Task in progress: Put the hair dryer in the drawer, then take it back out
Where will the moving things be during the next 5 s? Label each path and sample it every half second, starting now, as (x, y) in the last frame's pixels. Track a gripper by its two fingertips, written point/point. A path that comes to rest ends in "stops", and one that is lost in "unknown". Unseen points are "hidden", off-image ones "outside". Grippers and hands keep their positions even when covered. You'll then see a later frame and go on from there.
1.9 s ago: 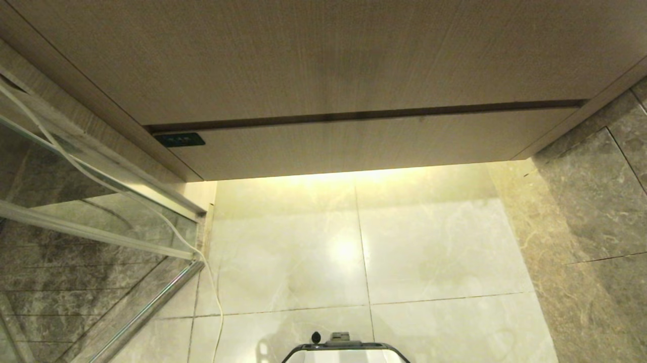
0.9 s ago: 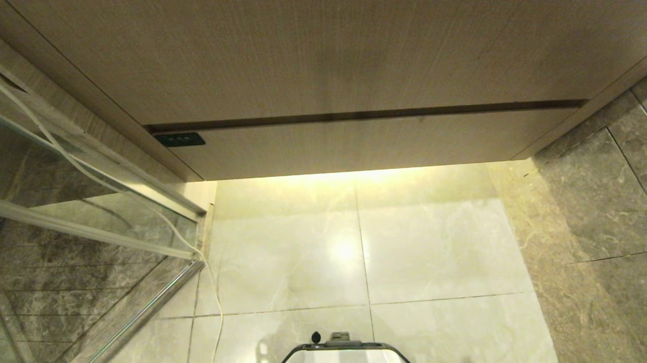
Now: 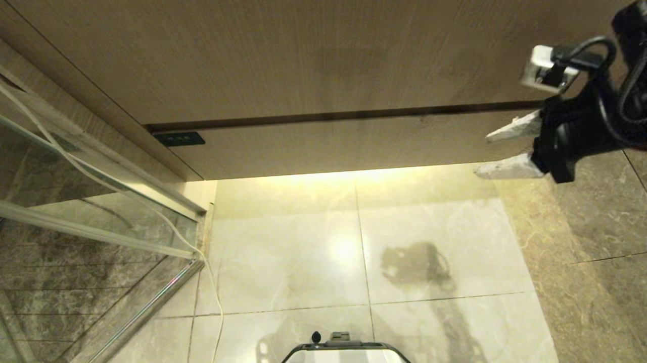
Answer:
robot's right gripper: (475, 175)/(486, 141) (435, 183)/(445, 144) (421, 166)/(437, 129) (415, 163)/(431, 124) (410, 164)/(425, 122) (407, 165)/(422, 123) (407, 167)/(419, 122) (410, 163)/(423, 119) (405, 158)/(420, 115) (402, 153)/(419, 112) (399, 155)/(420, 119)

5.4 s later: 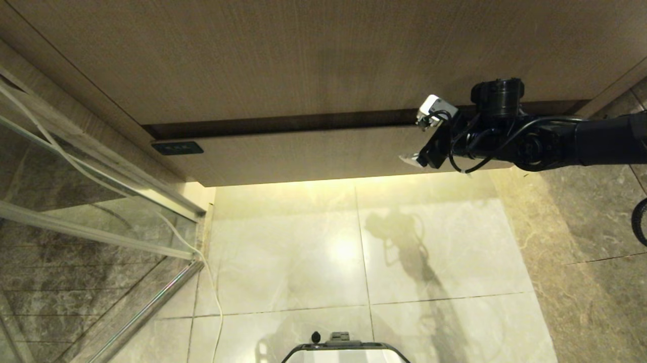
wooden drawer: (363, 141) (364, 169) (367, 192) (371, 216) (372, 222) stops
robot's right gripper: (402, 174)/(424, 143) (412, 192)/(435, 163) (490, 246)/(515, 207) (622, 271)/(646, 250) outside outside outside stops

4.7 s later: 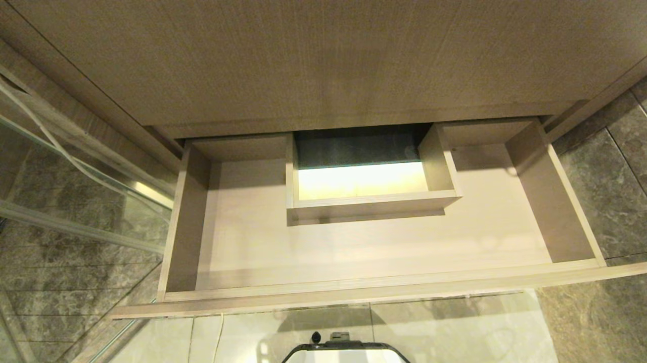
wooden drawer: (372, 223) (368, 227) (365, 234) (363, 238) (362, 240) (361, 244) (361, 250) (363, 268) (366, 291) (367, 306) (368, 314)
white hair dryer with cord: hidden hidden hidden (579, 10) (554, 26) (544, 40) (543, 49) (555, 70) (572, 96) (583, 113) (587, 121)

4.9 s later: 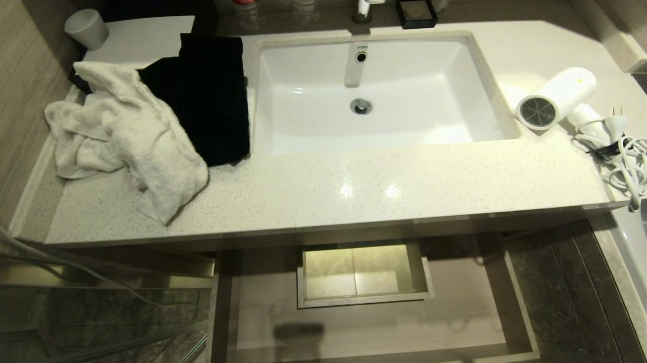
white hair dryer with cord: (587, 121) (587, 121) (587, 121) (587, 121) (587, 121) (587, 121) (587, 121) (587, 121) (587, 121) (596, 117) (623, 100)
robot's right gripper: outside outside outside outside (627, 137)/outside (598, 137)/(634, 117) (579, 146)/(617, 125) (571, 151)/(604, 131) (578, 147)/(595, 137) (590, 137)/(606, 128) (625, 119)/(644, 107)

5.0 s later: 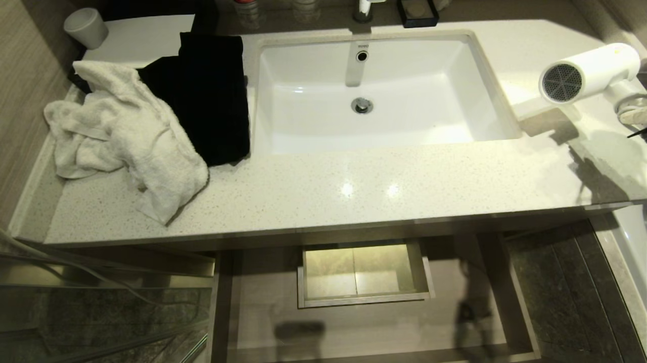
wooden drawer: (368, 314) (366, 292) (363, 271) (361, 250) (361, 242) (362, 239) (364, 237) (366, 232) (369, 228) (372, 224) (372, 223)
white hair dryer with cord: (623, 100) (644, 89) (646, 100) (646, 112) (646, 135) (646, 161) (645, 189) (634, 207) (613, 200) (591, 187) (559, 196)
robot's right gripper: (625, 119)/(644, 107) outside outside outside outside outside outside outside (616, 224)/(634, 214) (589, 198)/(604, 190) (553, 202)/(565, 196)

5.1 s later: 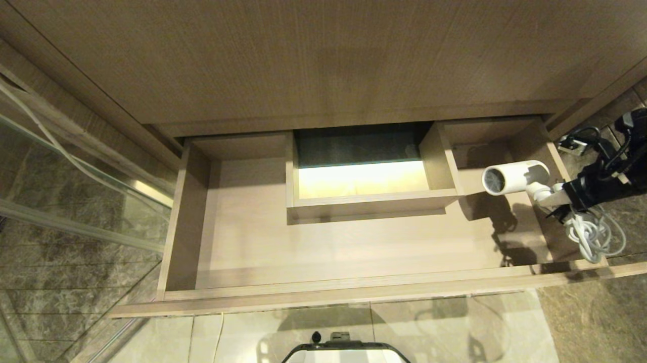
wooden drawer: (372, 223) (372, 223) (372, 223) (372, 223) (372, 223) (372, 223) (372, 223) (372, 223) (372, 223) (371, 218) (368, 193)
white hair dryer with cord: (550, 200) (505, 201) (488, 197) (488, 197) (488, 197) (488, 197) (488, 197) (488, 197) (488, 197) (486, 191) (476, 164)
robot's right gripper: (541, 204)/(552, 199) (494, 201)/(504, 196) (488, 197)/(508, 186) (535, 188)/(554, 182) (589, 291)/(590, 291) (570, 280)/(571, 280) (571, 280)/(572, 280) (574, 250)/(575, 250) (595, 302)/(596, 301) (578, 297)/(578, 296) (554, 254)/(555, 254)

